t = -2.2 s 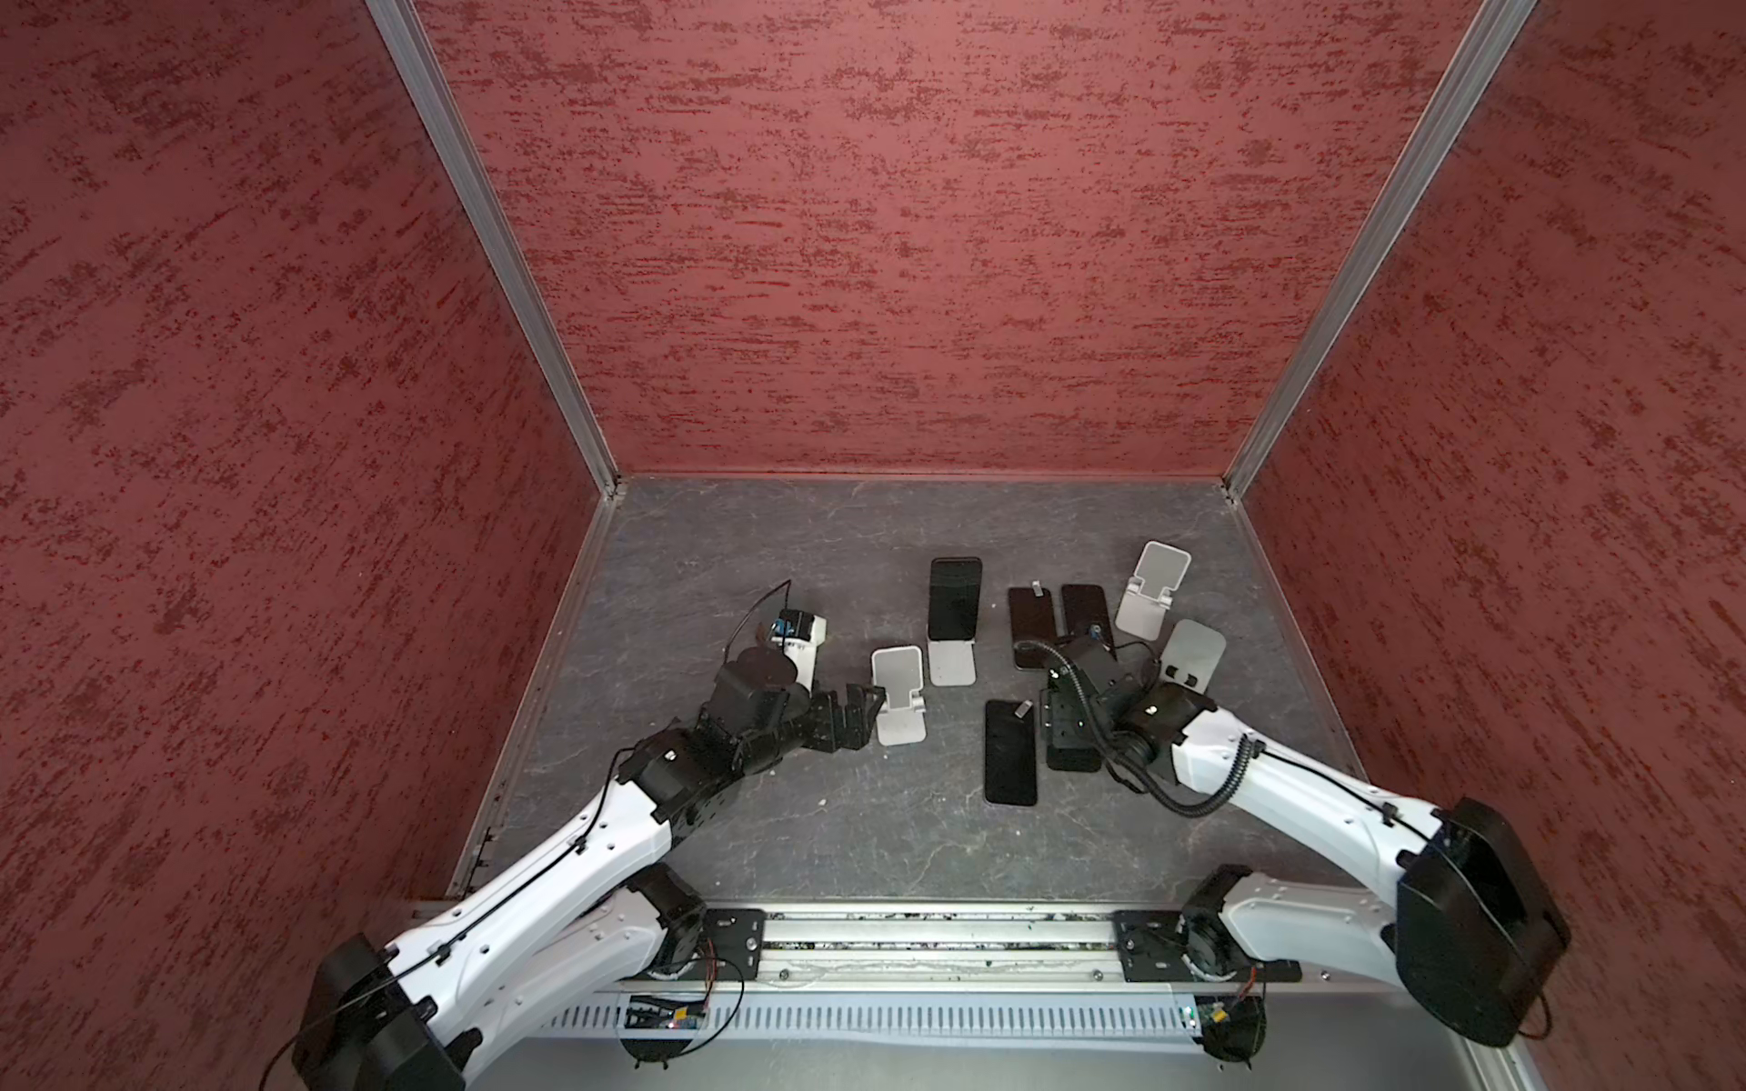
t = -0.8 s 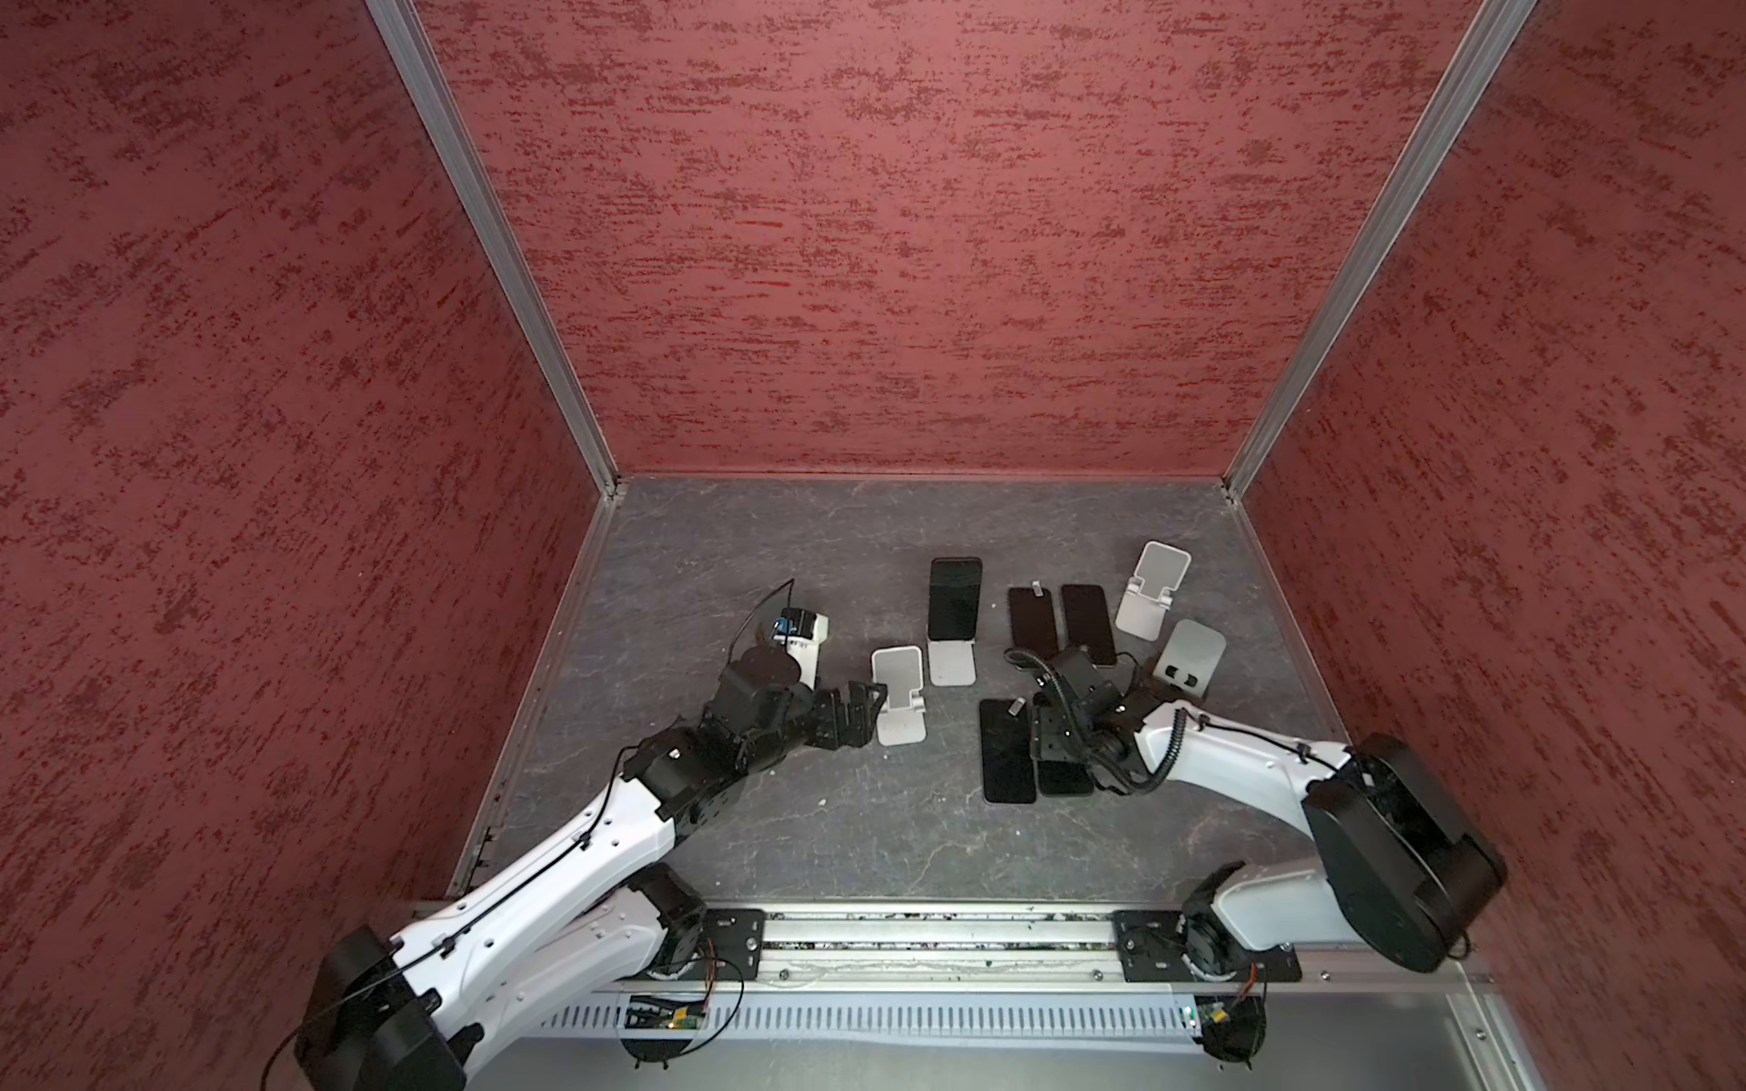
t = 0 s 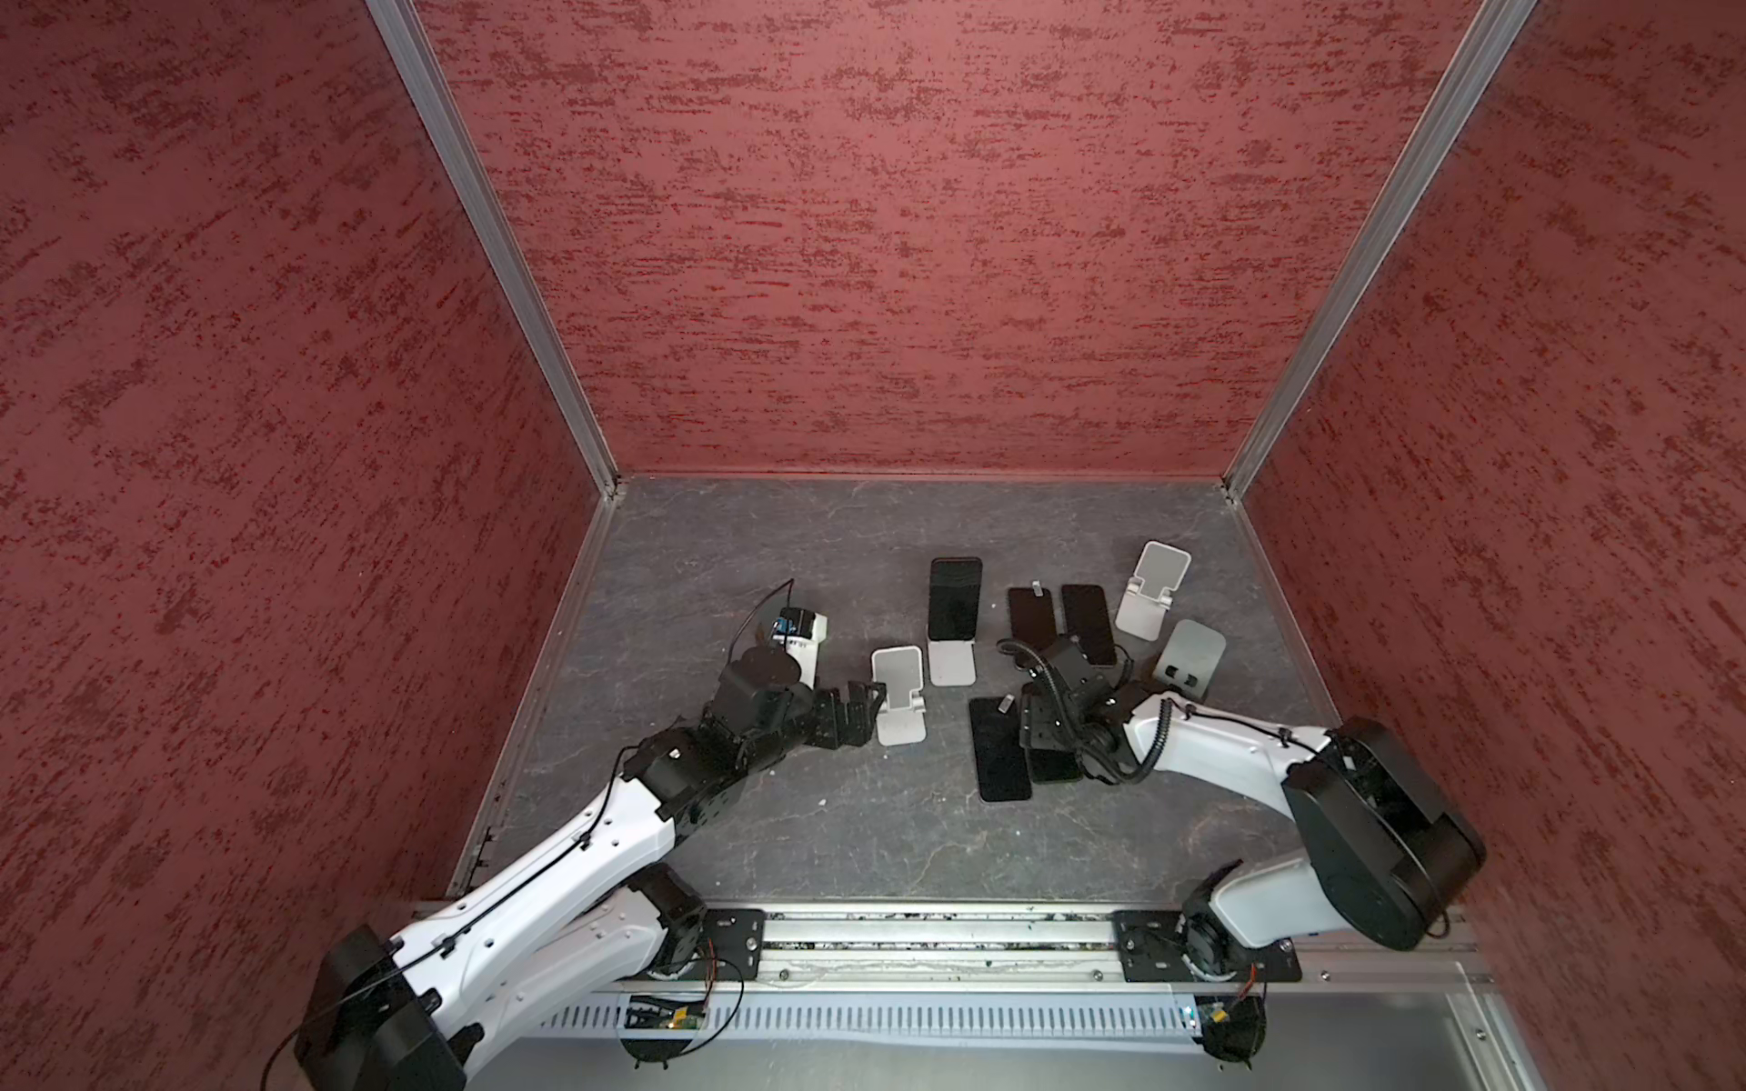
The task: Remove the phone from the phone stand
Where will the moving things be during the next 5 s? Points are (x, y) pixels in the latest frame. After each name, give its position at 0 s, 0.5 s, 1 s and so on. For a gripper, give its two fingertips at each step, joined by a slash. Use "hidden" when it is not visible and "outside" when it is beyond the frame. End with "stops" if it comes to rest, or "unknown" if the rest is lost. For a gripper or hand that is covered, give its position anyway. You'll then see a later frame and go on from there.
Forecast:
white phone stand: (898, 696) (898, 696) (898, 696) (898, 696) (898, 696) (898, 696) (898, 696) (898, 696) (898, 694) (895, 691) (875, 665)
robot's left gripper: (822, 681)/(884, 691) (822, 682)/(885, 691) (822, 682)/(885, 691) (821, 682)/(884, 690) (823, 689)/(889, 702) (835, 673)/(906, 690) (859, 667)/(930, 678) (865, 676)/(935, 678) (874, 669)/(932, 668) (876, 668)/(921, 667) (851, 647)/(896, 645)
robot's right gripper: (1023, 724)/(1068, 725) (1021, 724)/(1068, 726) (1020, 723)/(1068, 725) (1020, 724)/(1071, 726) (1021, 706)/(1084, 710) (1030, 684)/(1095, 689) (1038, 671)/(1105, 675) (1045, 669)/(1111, 673) stops

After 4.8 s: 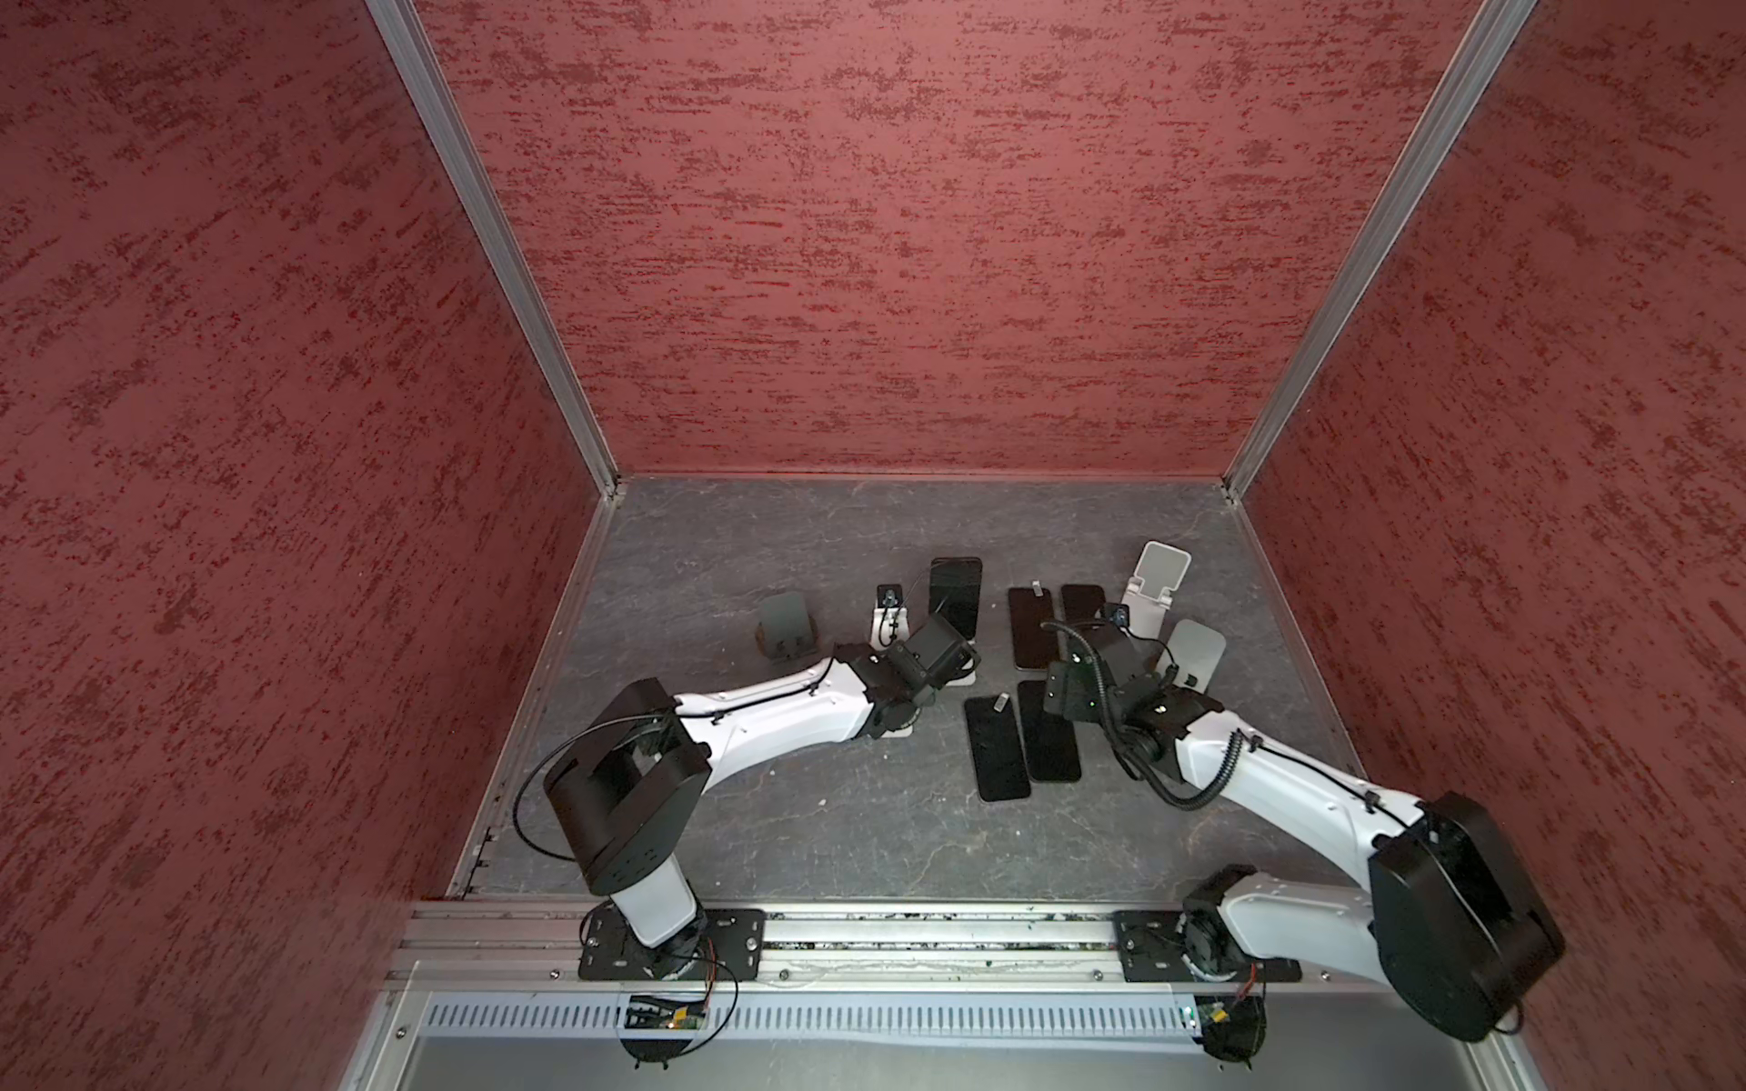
white phone stand: (889, 687) (860, 642) (846, 617) stops
robot's left gripper: (866, 664)/(912, 663) (833, 622)/(878, 619) (819, 595)/(863, 591) (825, 599)/(868, 596) (816, 599)/(878, 594) (822, 584)/(888, 579) (831, 614)/(901, 618) (838, 645)/(903, 662) (819, 653)/(885, 668) (809, 660)/(875, 673) (803, 659)/(870, 670)
robot's right gripper: (1054, 675)/(1120, 681) (1052, 677)/(1118, 682) (1052, 680)/(1117, 685) (1048, 679)/(1112, 683) (1045, 674)/(1110, 679) (1041, 668)/(1105, 672) (1026, 653)/(1089, 655) (980, 621)/(1040, 618) (940, 603)/(999, 597) (926, 589)/(986, 585) (931, 591)/(991, 594)

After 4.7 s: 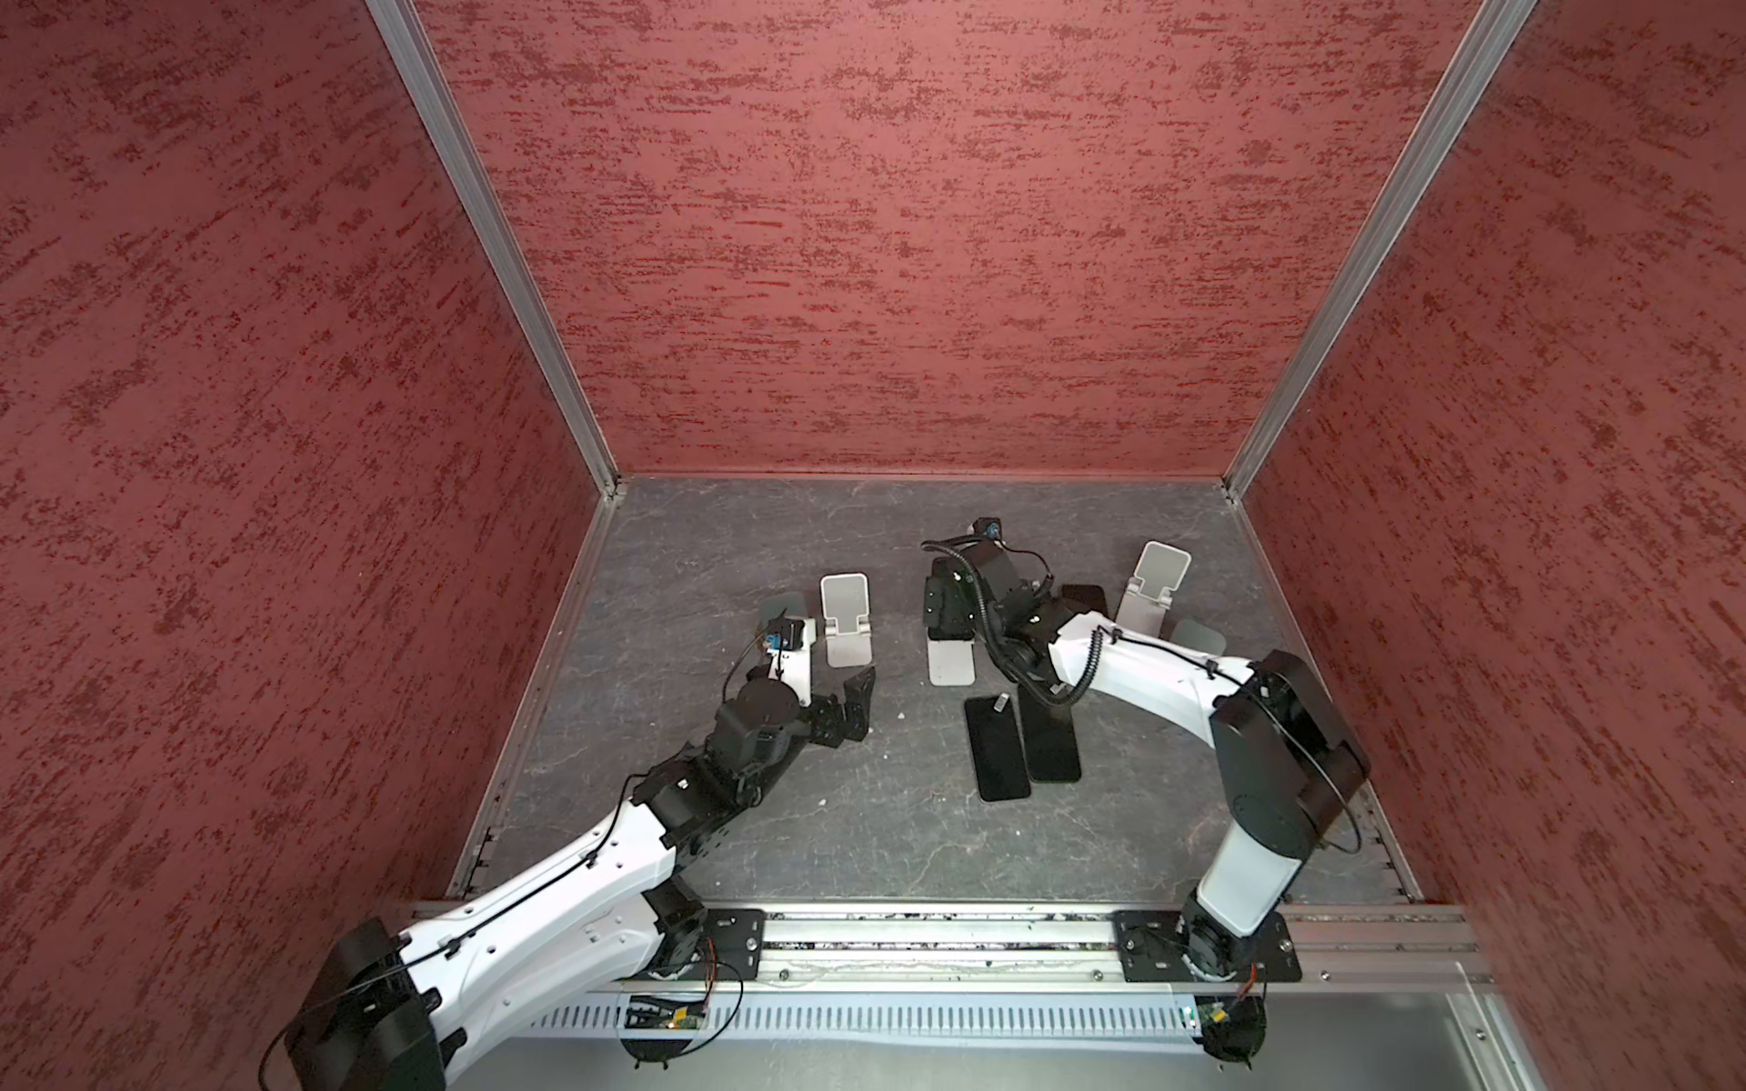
black phone: (955, 597) (953, 596) (950, 595) (949, 597) (962, 602) (997, 630) (1036, 664) (1075, 698) (1094, 711) (1105, 721) (1105, 726)
robot's right gripper: (931, 589)/(991, 589) (934, 590)/(992, 594) (936, 588)/(981, 592) (931, 592)/(977, 591) (938, 595)/(985, 589) (981, 639)/(1028, 631) (1028, 675)/(1077, 671) (1052, 690)/(1103, 688) (1076, 704)/(1127, 704) stops

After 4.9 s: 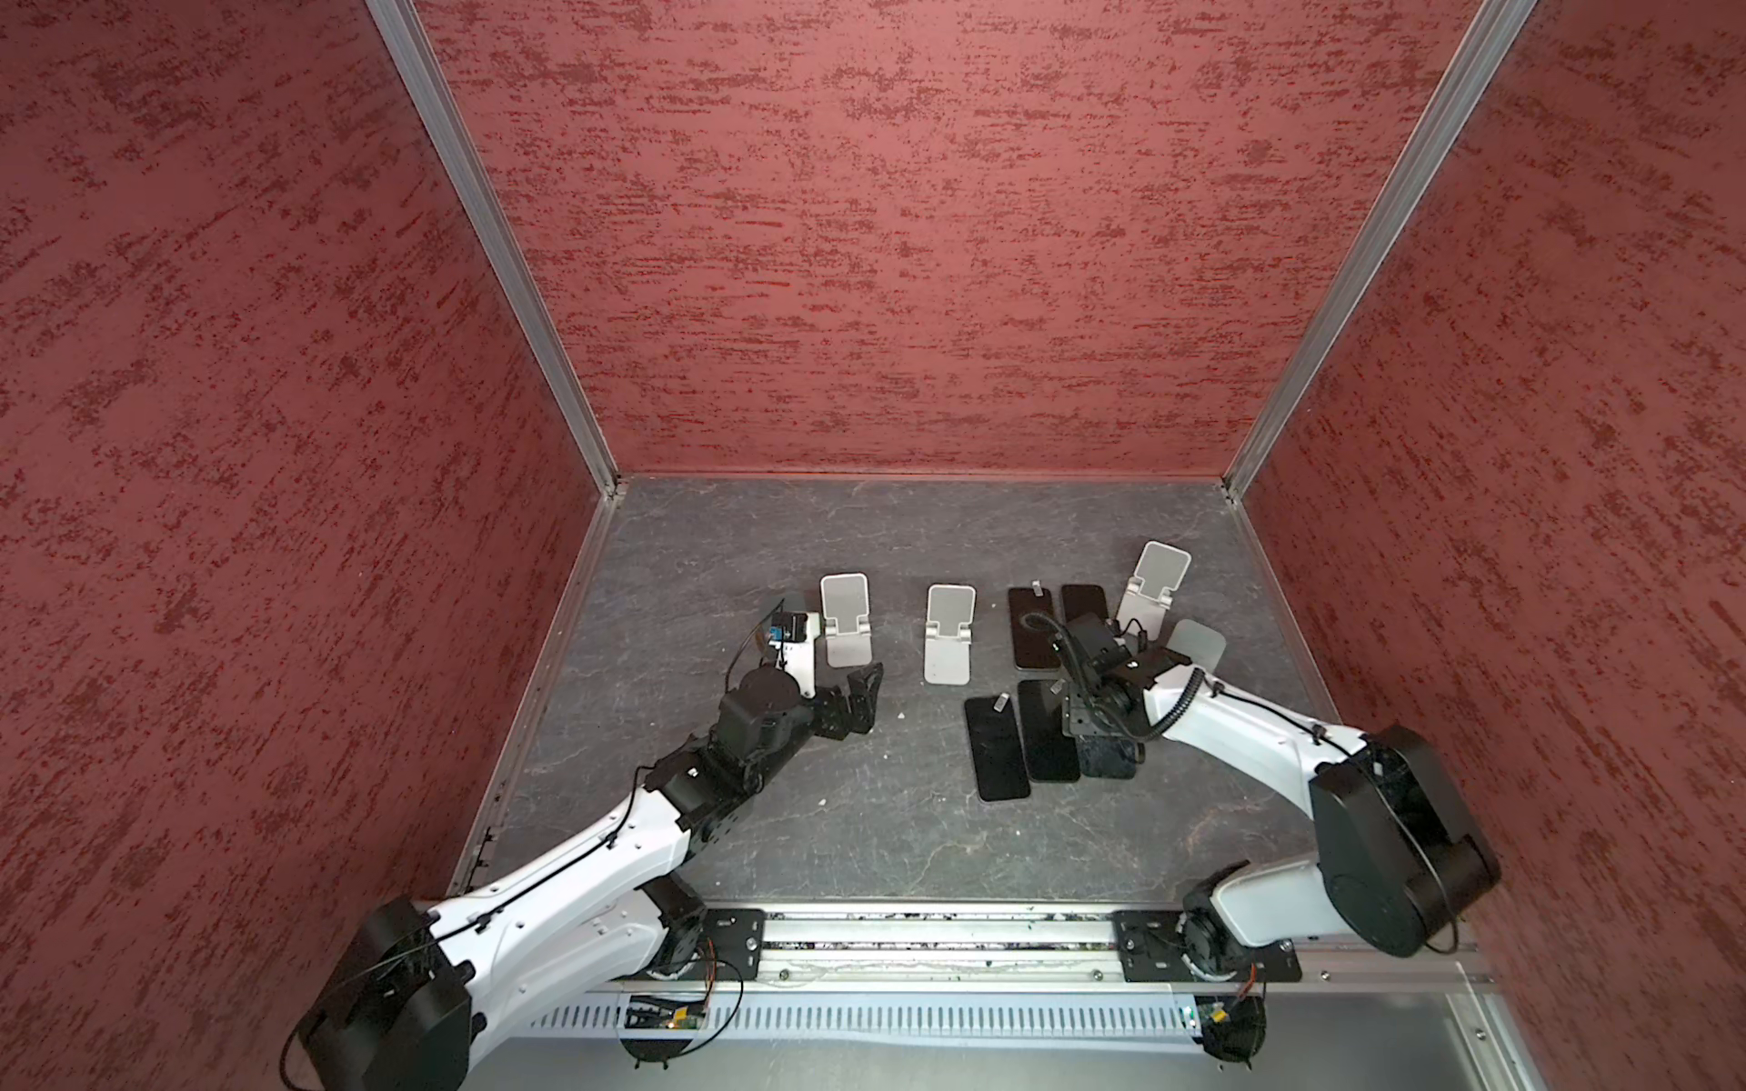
robot's left gripper: (817, 659)/(880, 669) (816, 661)/(879, 670) (815, 663)/(878, 672) (815, 663)/(878, 672) (815, 663)/(878, 672) (813, 662)/(877, 671) (813, 661)/(876, 670) (811, 665)/(875, 674) (805, 665)/(869, 673) (772, 656)/(842, 660) (690, 647)/(765, 635)
robot's right gripper: (1078, 715)/(1128, 715) (1076, 718)/(1126, 719) (1074, 721)/(1122, 722) (1067, 714)/(1115, 716) (1065, 715)/(1112, 718) (1063, 718)/(1111, 722) (1063, 718)/(1112, 723) (1061, 719)/(1113, 724) (1062, 702)/(1118, 706) (1087, 620)/(1156, 628) (1128, 603)/(1199, 613)

